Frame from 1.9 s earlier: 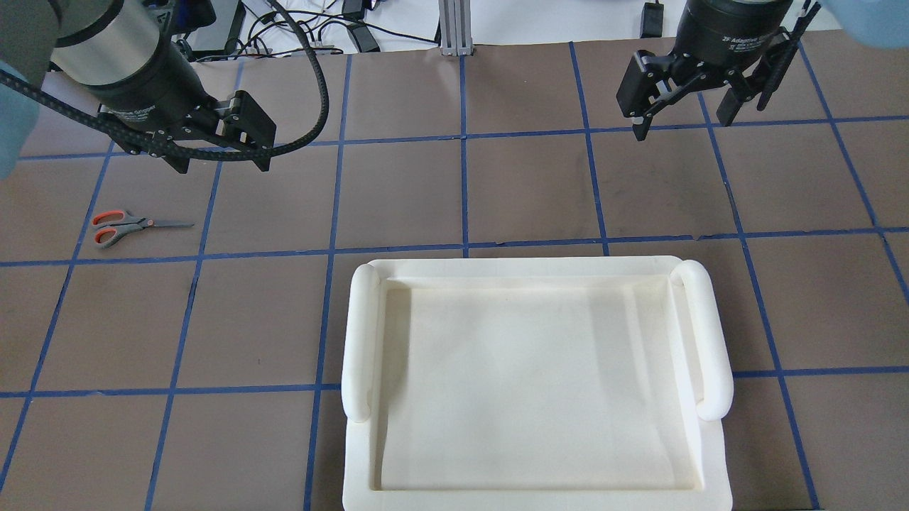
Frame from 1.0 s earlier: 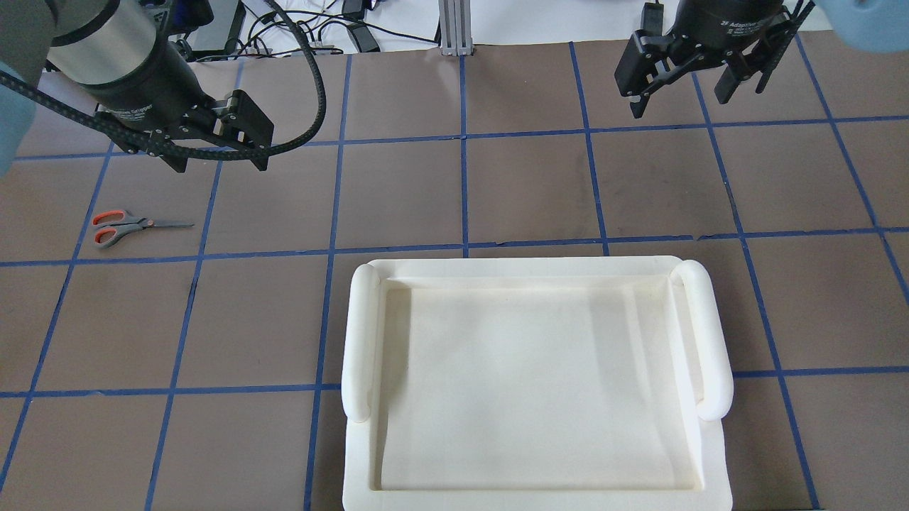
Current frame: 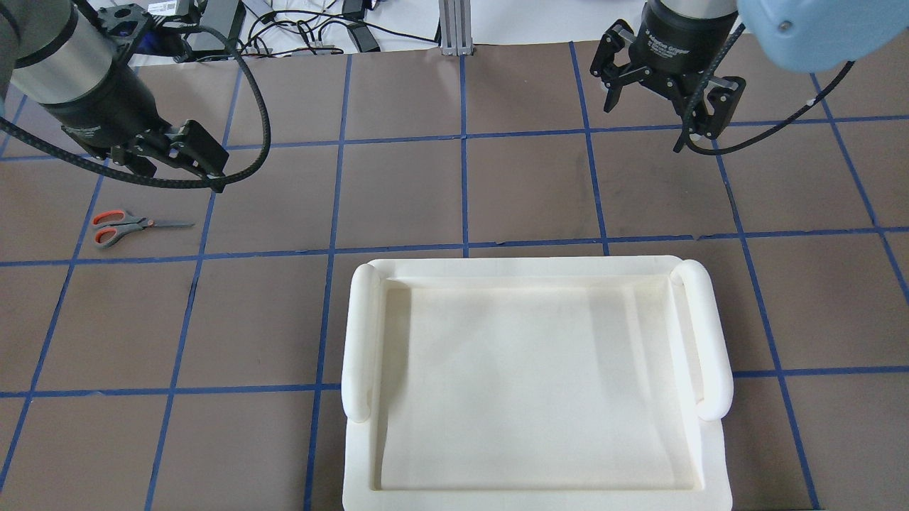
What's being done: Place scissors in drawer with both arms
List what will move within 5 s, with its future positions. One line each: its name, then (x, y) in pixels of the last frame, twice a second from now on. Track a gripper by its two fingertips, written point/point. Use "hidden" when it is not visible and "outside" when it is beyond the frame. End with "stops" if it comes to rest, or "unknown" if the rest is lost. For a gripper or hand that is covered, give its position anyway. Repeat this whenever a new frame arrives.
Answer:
robot's left gripper: (158, 177)/(223, 186) (116, 169)/(165, 191) (122, 169)/(161, 195) (126, 175)/(145, 209) (134, 174)/(131, 215) (139, 184)/(129, 224) (143, 190)/(131, 230) (144, 199)/(132, 239) (146, 201)/(135, 237) (148, 207)/(139, 235) (147, 213)/(142, 228)
robot's right gripper: (614, 109)/(677, 145) (557, 141)/(599, 185) (519, 178)/(545, 222) (500, 197)/(518, 241) (498, 216)/(510, 257) (500, 233)/(512, 273) (502, 238)/(512, 278) (499, 242)/(507, 281) (498, 248)/(506, 286) (499, 253)/(506, 290) (501, 261)/(508, 298)

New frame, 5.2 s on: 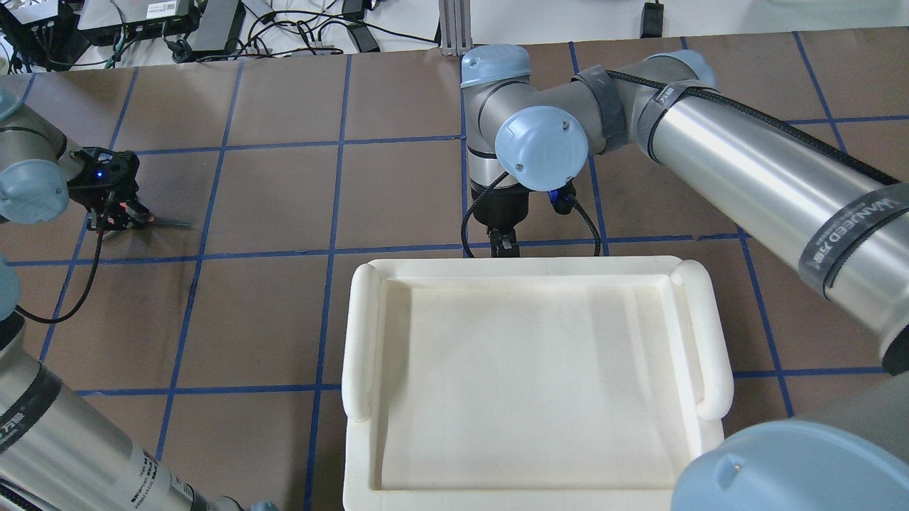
orange-handled scissors: (135, 220) (126, 206) (121, 186) (129, 169) (165, 174) (201, 179) (222, 185) (240, 190) stops
wooden drawer with white handle: hidden (510, 321) (510, 308) (510, 294) (510, 283) (510, 272) (510, 263) (510, 255) (510, 247) stops
robot's left gripper: (146, 214)/(142, 227) (139, 202)/(135, 216) (132, 182)/(128, 196) (141, 163)/(136, 179) (167, 154)/(162, 172) (217, 169)/(213, 188) (254, 176)/(250, 195) (257, 181)/(254, 200) stops
robot's right gripper: (500, 259)/(508, 296) (494, 238)/(503, 276) (493, 220)/(508, 259) (491, 204)/(508, 242) (489, 193)/(506, 231) (493, 183)/(511, 220) (497, 172)/(515, 209) (501, 165)/(520, 201) (505, 159)/(524, 194) (507, 155)/(526, 190) (507, 150)/(527, 185)

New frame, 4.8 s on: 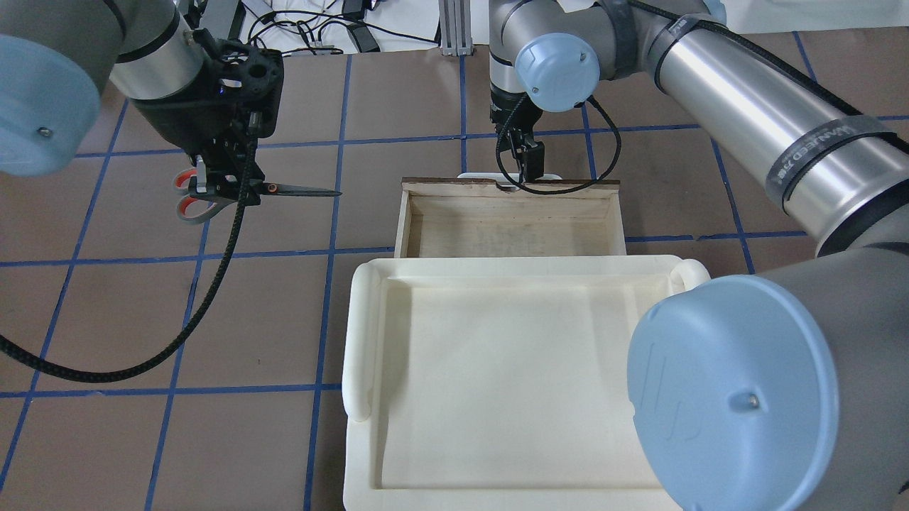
orange-handled scissors: (243, 193) (240, 193) (240, 193) (262, 193) (326, 195) (400, 206) (436, 217) (461, 228) (479, 238) (482, 247) (485, 251)
robot's left gripper: (258, 183)/(255, 203) (256, 183)/(253, 203) (255, 183)/(252, 202) (269, 183)/(266, 203) (340, 185)/(338, 204) (417, 196)/(417, 214) (459, 209)/(460, 227) (480, 219)/(481, 237) (482, 233)/(482, 251) (483, 240)/(483, 257) (489, 245)/(489, 262)
robot's right gripper: (507, 151)/(526, 186) (508, 148)/(527, 183) (511, 133)/(533, 170) (531, 113)/(574, 144) (602, 89)/(668, 106) (634, 95)/(709, 104) (612, 96)/(685, 92) (618, 106)/(690, 97) (627, 110)/(700, 99) (635, 130)/(709, 119) (635, 134)/(708, 122)

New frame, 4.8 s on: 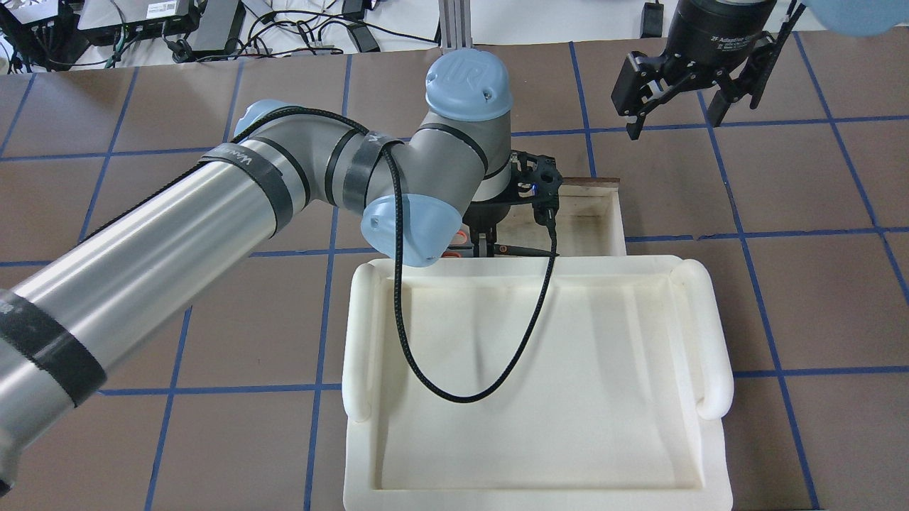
robot's left gripper: (486, 243)/(487, 260) (489, 248)/(489, 266) (489, 229)/(489, 275) (475, 194)/(477, 246) (344, 135)/(358, 185) (236, 145)/(275, 178) (213, 181)/(278, 182) (217, 189)/(282, 183) (196, 175)/(267, 170) (183, 169)/(261, 163) (196, 170)/(274, 162)

